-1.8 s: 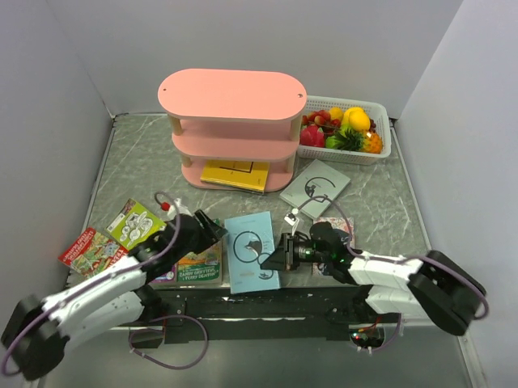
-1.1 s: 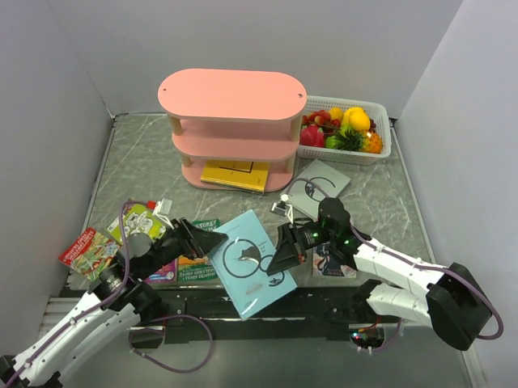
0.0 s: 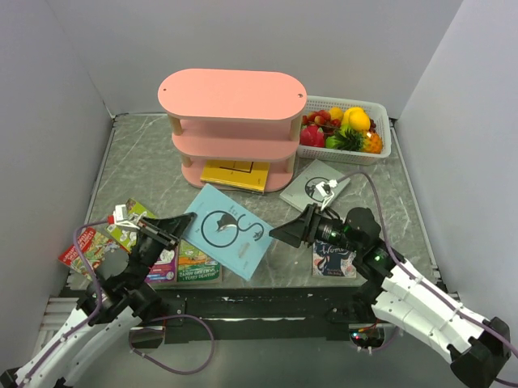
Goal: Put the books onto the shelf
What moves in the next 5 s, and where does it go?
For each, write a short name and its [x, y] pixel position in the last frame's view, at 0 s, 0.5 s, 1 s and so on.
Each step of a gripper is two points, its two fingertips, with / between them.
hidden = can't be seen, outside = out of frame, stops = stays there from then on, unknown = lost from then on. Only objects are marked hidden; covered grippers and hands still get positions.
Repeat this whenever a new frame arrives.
light blue book: [227, 231] [223, 207] [223, 202] [237, 203] [240, 210] [238, 196] [238, 186] [239, 180] stops
robot's left gripper: [192, 212]/[193, 211] [185, 197]/[185, 196] [187, 195]/[187, 194] [170, 200]/[179, 181] [144, 216]/[153, 195] [148, 216]/[161, 195] [154, 211]/[168, 191] [162, 209]/[178, 190] [178, 210]/[192, 194] [194, 204]/[198, 200] [212, 202]/[212, 202]
robot's right gripper: [269, 232]/[276, 229] [258, 234]/[262, 237] [246, 230]/[247, 231] [261, 221]/[262, 221] [263, 228]/[264, 229] [257, 207]/[257, 208] [255, 193]/[255, 194] [260, 188]/[260, 189] [259, 188]/[260, 190] [259, 189]/[263, 196] [261, 187]/[267, 196]

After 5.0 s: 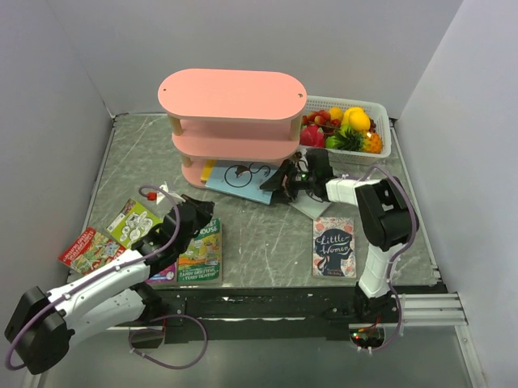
lime green book: [138, 228] [138, 228] [142, 232] [143, 232] [143, 233] stops
robot's left gripper: [212, 202]/[212, 202] [213, 203]/[214, 202] [180, 190]/[181, 189] [192, 187]/[192, 187] [195, 183]/[195, 183] [199, 181]/[199, 181] [202, 180]/[202, 180] [201, 177]/[201, 177] [200, 173]/[200, 173] stops
robot's right gripper: [261, 187]/[267, 196] [268, 193]/[278, 201] [280, 192]/[280, 192] [276, 194]/[276, 194] [274, 188]/[274, 188] [275, 192]/[275, 192] [266, 203]/[266, 203] [265, 196]/[265, 196] [264, 192]/[264, 192] stops

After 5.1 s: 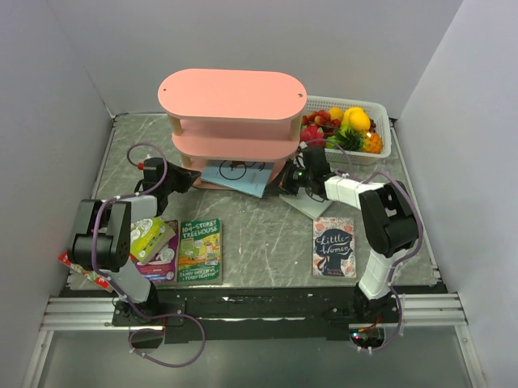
robot's left gripper: [199, 173]/[199, 173] [200, 173]/[200, 173] [201, 170]/[201, 170] [201, 169]/[201, 169] [196, 170]/[196, 170] [176, 182]/[186, 163] [183, 175]/[189, 165] [193, 171]/[193, 171] [189, 166]/[189, 166] [196, 165]/[196, 165] [197, 165]/[197, 165]
robot's right gripper: [266, 189]/[266, 189] [265, 190]/[265, 190] [265, 187]/[265, 187] [263, 184]/[263, 184] [274, 183]/[274, 183] [283, 181]/[307, 184] [282, 187]/[282, 187] [270, 184]/[270, 184] stops

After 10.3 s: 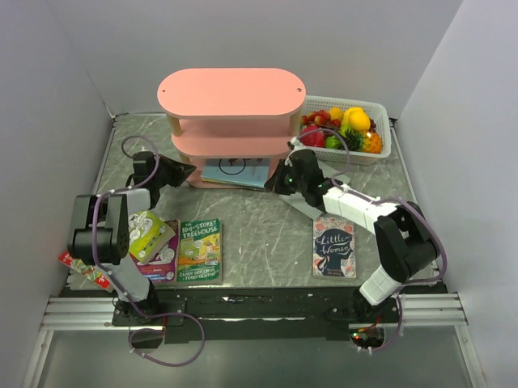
dark green Treehouse book: [200, 251] [200, 251] [200, 251] [200, 251] [200, 251] [200, 251] [200, 251] [199, 250] [220, 246] [237, 255] [239, 254]
lime green book: [145, 234] [145, 234] [144, 234] [144, 234] [144, 234] [143, 233] [140, 229] [137, 225] [139, 229] stops
robot's left gripper: [194, 167]/[194, 167] [181, 179]/[182, 178] [179, 190]/[179, 190] [178, 195]/[178, 195] [178, 197]/[178, 197] [178, 206]/[181, 202] [180, 234]/[180, 234] [184, 234]/[184, 234] [175, 222]/[180, 214] [200, 224]/[209, 216] [214, 228]/[215, 229]
robot's right gripper: [266, 185]/[266, 185] [264, 196]/[264, 196] [263, 189]/[263, 189] [264, 186]/[264, 186] [264, 189]/[264, 189] [242, 220]/[257, 219] [203, 254]/[222, 251] [210, 252]/[211, 252] [229, 252]/[232, 251] [249, 250]/[251, 249] [249, 250]/[251, 249]

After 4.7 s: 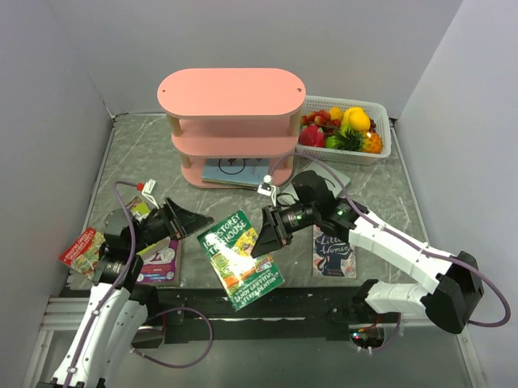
dark green Treehouse book: [240, 259] [238, 251] [231, 208] [216, 109] [206, 75] [205, 77] [202, 82] stops
robot's left gripper: [206, 222]/[212, 218] [215, 231]/[216, 233] [211, 211]/[212, 211] [189, 107]/[189, 105] [184, 75]/[185, 71] [179, 85]/[187, 73] [150, 95]/[167, 77] [128, 129]/[142, 107] [131, 224]/[143, 197] [109, 240]/[116, 209] [114, 263]/[114, 238]
robot's right gripper: [252, 254]/[253, 253] [246, 245]/[247, 244] [244, 221]/[257, 215] [294, 186]/[310, 180] [295, 196]/[311, 190] [288, 194]/[305, 190] [280, 193]/[298, 189] [268, 174]/[285, 170] [227, 231]/[243, 226] [166, 219]/[181, 214] [167, 229]/[182, 225]

